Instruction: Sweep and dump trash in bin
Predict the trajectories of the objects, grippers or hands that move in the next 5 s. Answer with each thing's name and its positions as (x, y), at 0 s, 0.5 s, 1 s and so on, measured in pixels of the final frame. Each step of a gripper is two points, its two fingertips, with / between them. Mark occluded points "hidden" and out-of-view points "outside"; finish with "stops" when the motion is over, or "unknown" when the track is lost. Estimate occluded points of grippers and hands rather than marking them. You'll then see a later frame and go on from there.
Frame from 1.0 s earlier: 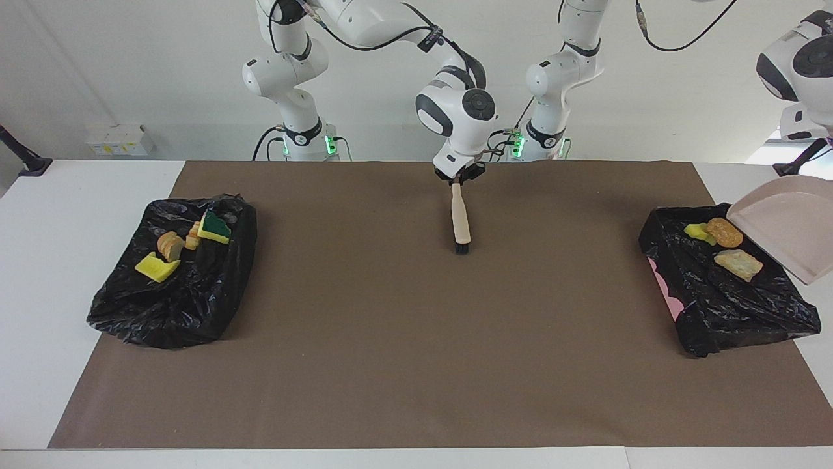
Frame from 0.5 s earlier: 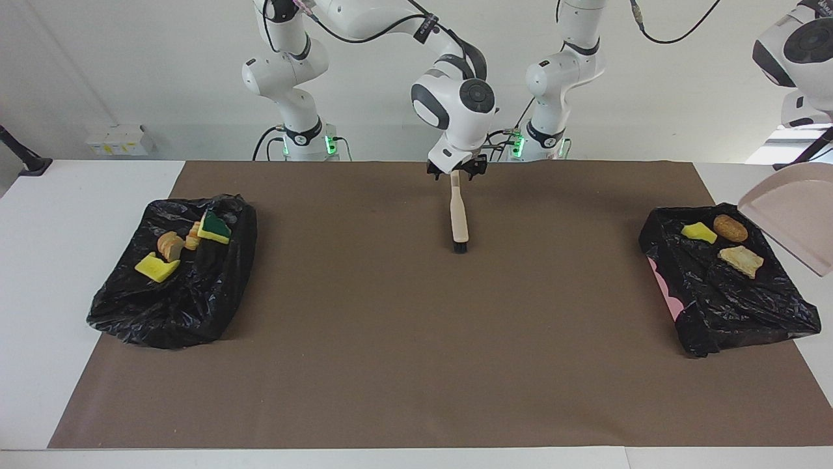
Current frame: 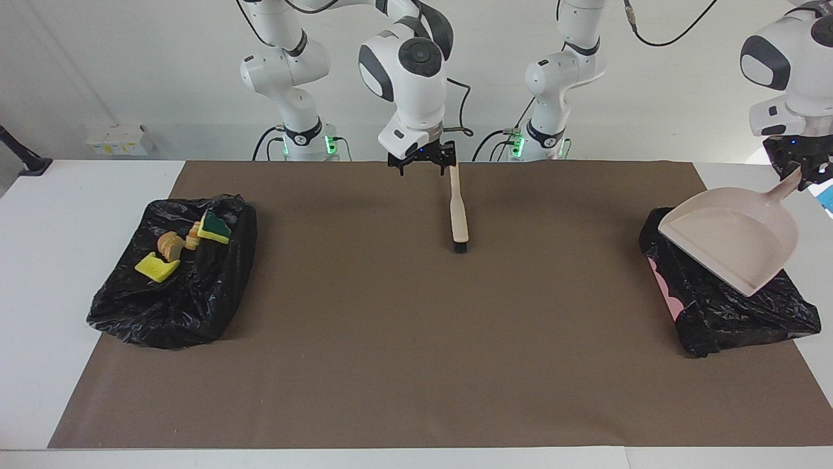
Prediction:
pale pink dustpan: (734, 236) (661, 273) (577, 304) (510, 319) (476, 325) (469, 327) stops
robot's left gripper: (786, 180)/(801, 188) (690, 219)/(705, 225) (597, 244)/(611, 248) (506, 260)/(518, 262) (468, 266)/(481, 267) (459, 269)/(471, 270) (453, 267)/(483, 267) (496, 247)/(535, 247) (590, 194)/(634, 196) (643, 149)/(691, 152) (649, 144)/(698, 146)
robot's right gripper: (402, 174)/(439, 173) (338, 189)/(379, 184) (263, 195)/(309, 193) (221, 180)/(268, 182) (191, 170)/(239, 174) stops

